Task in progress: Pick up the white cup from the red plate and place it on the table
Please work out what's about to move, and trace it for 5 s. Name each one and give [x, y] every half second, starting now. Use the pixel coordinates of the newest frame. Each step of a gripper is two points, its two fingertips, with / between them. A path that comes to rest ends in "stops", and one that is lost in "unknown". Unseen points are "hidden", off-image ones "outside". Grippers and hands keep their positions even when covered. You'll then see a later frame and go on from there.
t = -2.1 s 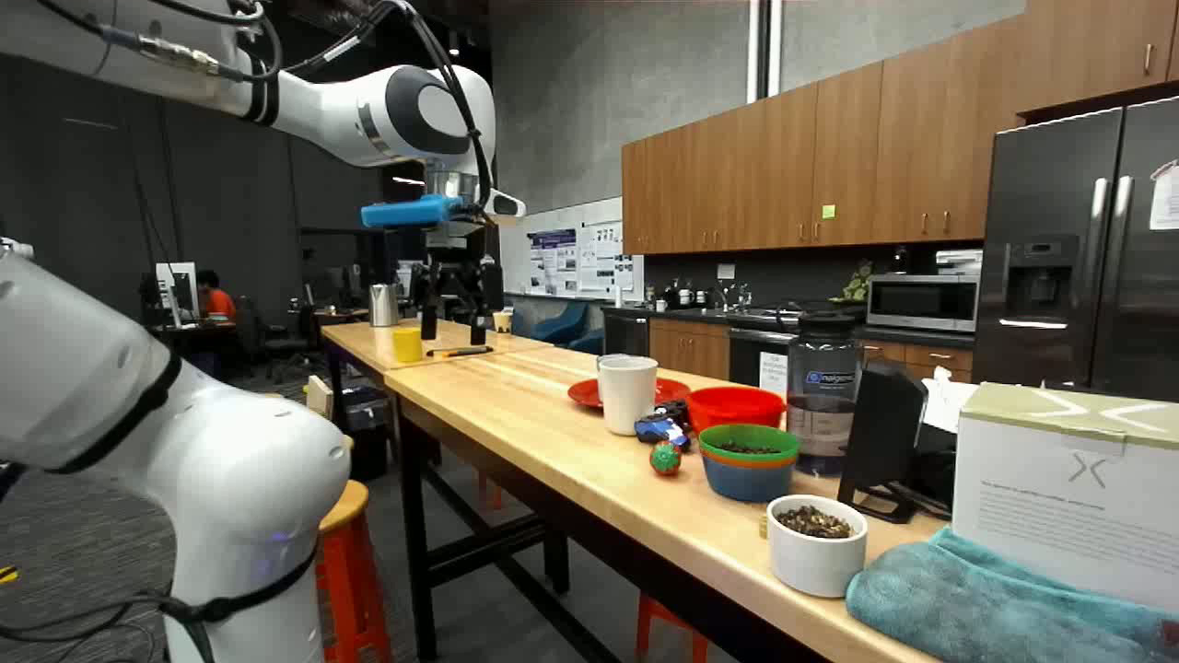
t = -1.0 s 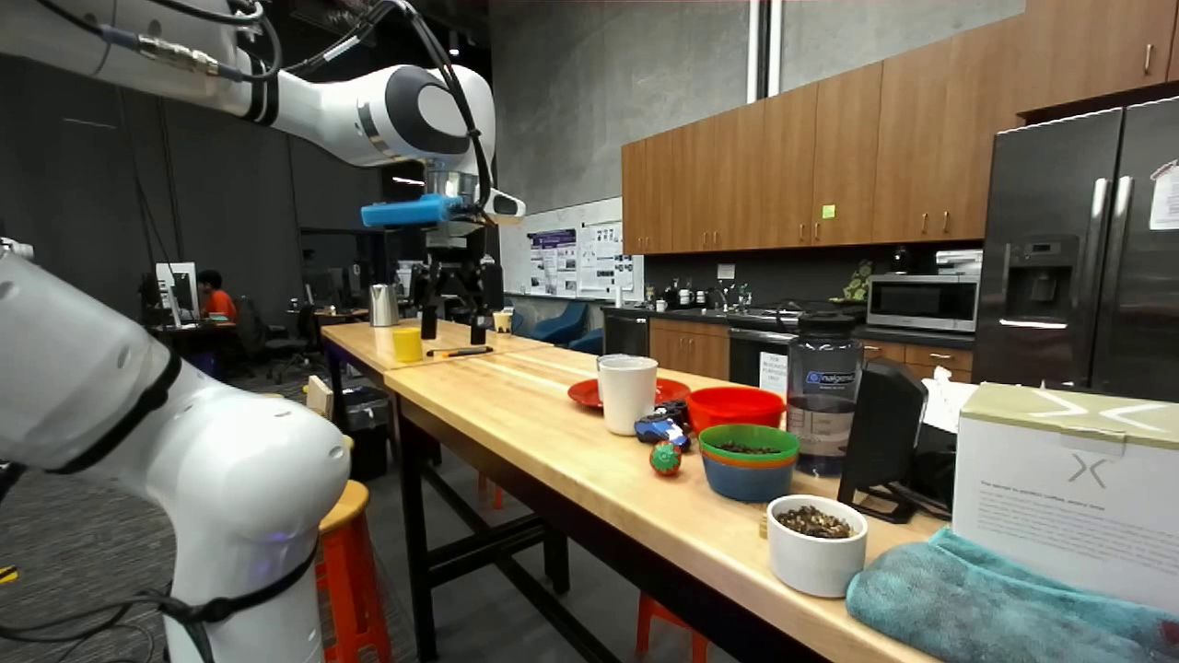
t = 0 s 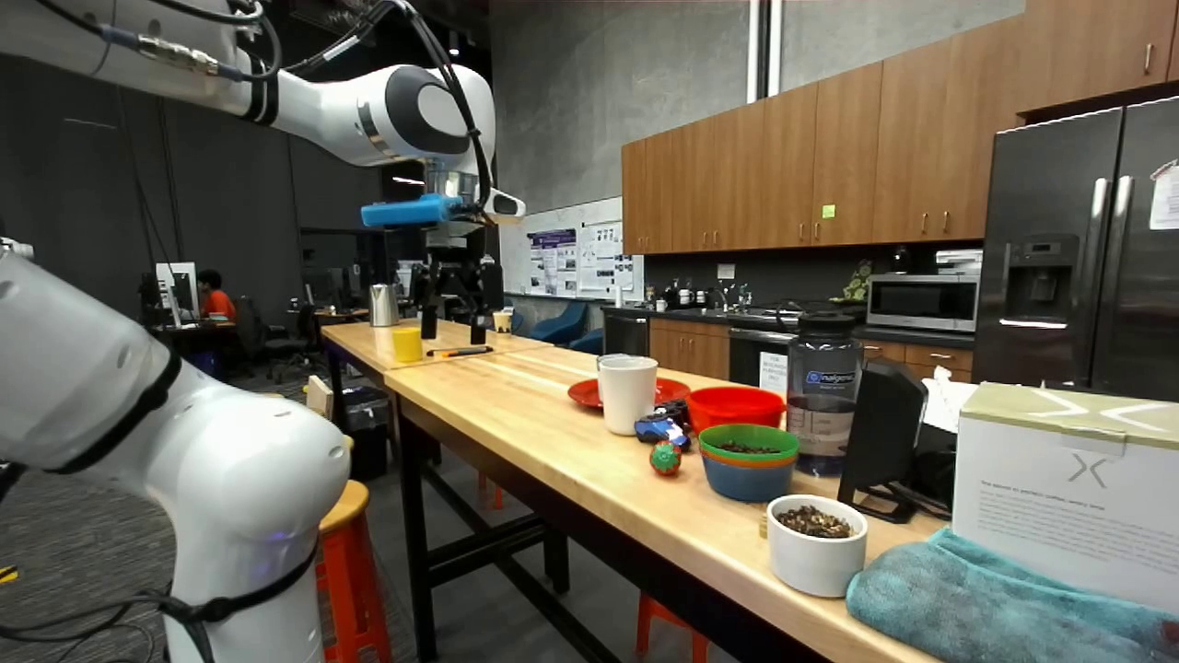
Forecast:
gripper: [478, 347]/[432, 342] [463, 357]/[419, 350] [471, 380]/[428, 374] [504, 376]/[461, 372] [522, 369]/[479, 366] [521, 370]/[478, 367] [547, 357]/[504, 359] [581, 336]/[539, 342] [581, 359]/[539, 362] stops

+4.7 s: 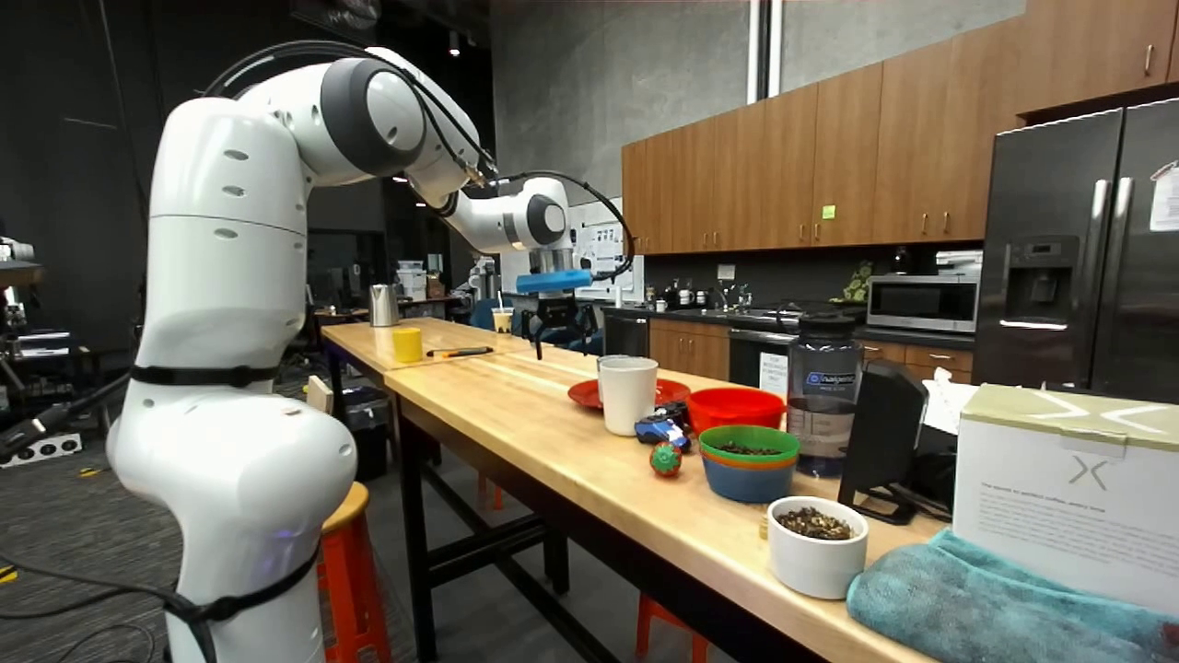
gripper: [584, 356]/[543, 359] [584, 356]/[543, 359] [598, 339]/[557, 346] [605, 330]/[565, 339] [606, 337]/[565, 344] [598, 358]/[556, 363] [588, 374]/[545, 378] [591, 370]/[548, 374] [612, 343]/[572, 352] [609, 360]/[569, 369] [605, 381]/[566, 388]

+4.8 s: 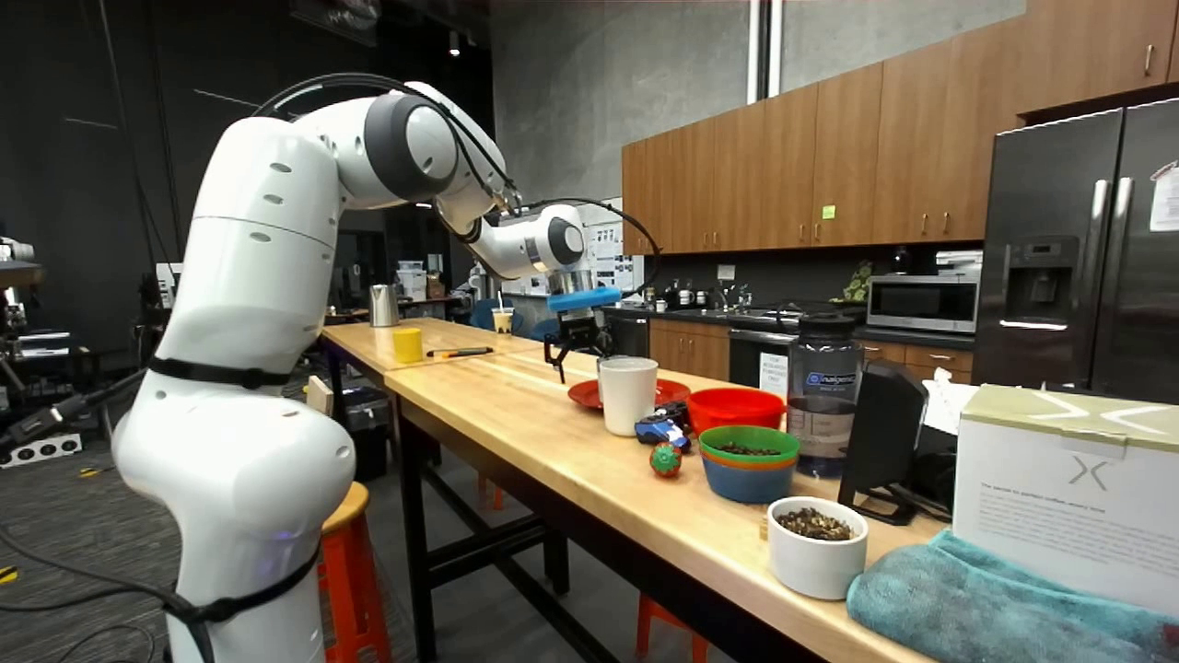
small white cup: [613, 378] [611, 373] [609, 368] [608, 359] [607, 329] [606, 299] [586, 302] [560, 312] [537, 352] [515, 393] [518, 403]
gripper: [606, 375]/[565, 383] [601, 385]/[575, 390] [591, 383]/[588, 383] [596, 356]/[593, 357] [603, 330]/[600, 331] [592, 298]/[589, 298] [596, 286]/[592, 286] [546, 310]/[543, 310] [521, 343]/[517, 343] [495, 394]/[492, 393] [501, 404]/[498, 404]

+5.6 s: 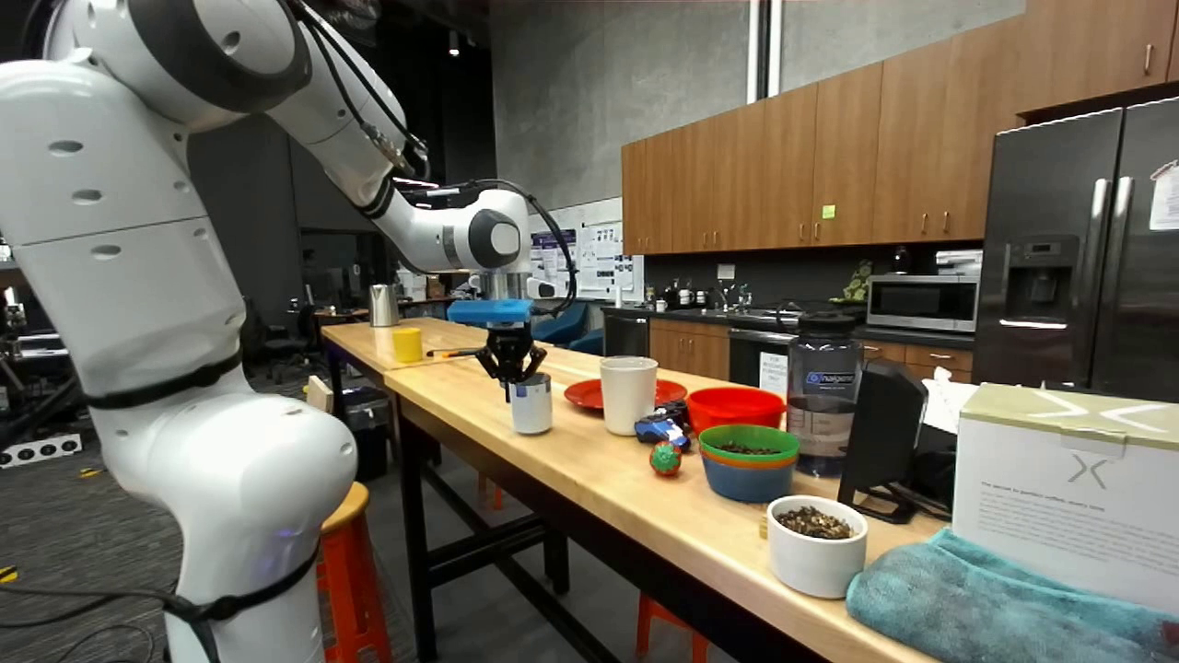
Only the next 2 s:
small white cup: [531, 405] [540, 400] [552, 395] stops
gripper: [516, 403]/[512, 402] [525, 400]/[522, 400] [541, 400]/[530, 400] [576, 382]/[543, 386] [610, 331]/[570, 341]

